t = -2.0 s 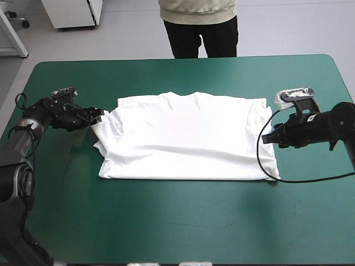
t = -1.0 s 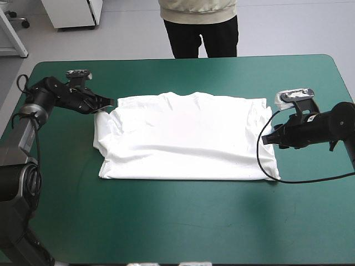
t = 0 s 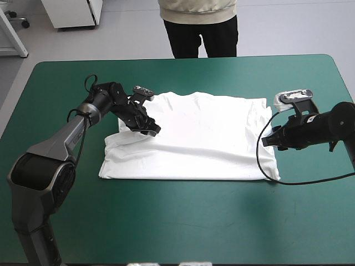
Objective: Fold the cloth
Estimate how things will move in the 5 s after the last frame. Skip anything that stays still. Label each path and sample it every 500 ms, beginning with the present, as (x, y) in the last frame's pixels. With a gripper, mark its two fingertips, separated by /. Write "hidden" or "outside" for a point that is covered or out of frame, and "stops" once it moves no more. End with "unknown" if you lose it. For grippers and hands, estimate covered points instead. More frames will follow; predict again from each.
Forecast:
left gripper: (160, 130)/(155, 135) (131, 149)/(120, 154) (119, 167)/(105, 173) (120, 171)/(107, 178) (120, 168)/(107, 176) (120, 167)/(105, 175) (120, 167)/(105, 175) (121, 168)/(106, 176) (119, 171)/(105, 177) (114, 159)/(103, 164) (118, 136)/(109, 140)
right gripper: (262, 142)/(273, 133) (273, 161)/(284, 152) (274, 172)/(285, 163) (270, 174)/(280, 165) (268, 173)/(278, 165) (265, 172)/(276, 167) (259, 169)/(270, 176) (257, 170)/(270, 177) (260, 178)/(273, 182) (265, 171)/(277, 170) (265, 146)/(276, 143)

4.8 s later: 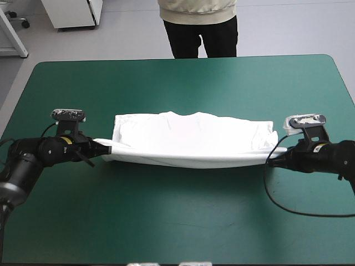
white cloth shirt: (194, 141) (194, 135) (194, 135) (194, 135) (194, 135) (194, 135) (194, 135) (194, 135) (194, 135) (190, 135) (171, 132)
left gripper: (111, 150)/(102, 153) (130, 112)/(120, 118) (130, 115)/(119, 121) (152, 112)/(144, 112) (185, 131)/(179, 127) (197, 136)/(188, 137) (198, 134)/(190, 137) (199, 134)/(190, 137) (199, 134)/(190, 137) (188, 131)/(179, 134) (140, 118)/(132, 119)
right gripper: (268, 162)/(280, 157) (258, 120)/(270, 121) (258, 117)/(269, 121) (286, 117)/(298, 115) (298, 134)/(311, 132) (286, 138)/(298, 139) (278, 130)/(288, 136) (269, 136)/(279, 140) (267, 137)/(274, 137) (252, 135)/(257, 132) (188, 125)/(195, 121)

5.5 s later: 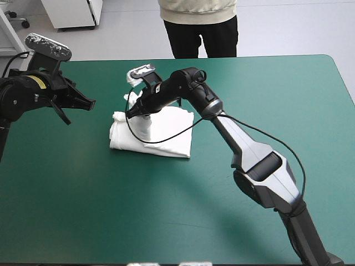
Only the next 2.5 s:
white cloth shirt: (153, 130) (151, 131) (151, 131) (151, 131) (154, 131) (168, 130)
right gripper: (126, 115)/(136, 111) (114, 124)/(125, 124) (147, 106)/(158, 107) (185, 113)/(195, 113) (186, 126)/(193, 127) (197, 120)/(200, 127)

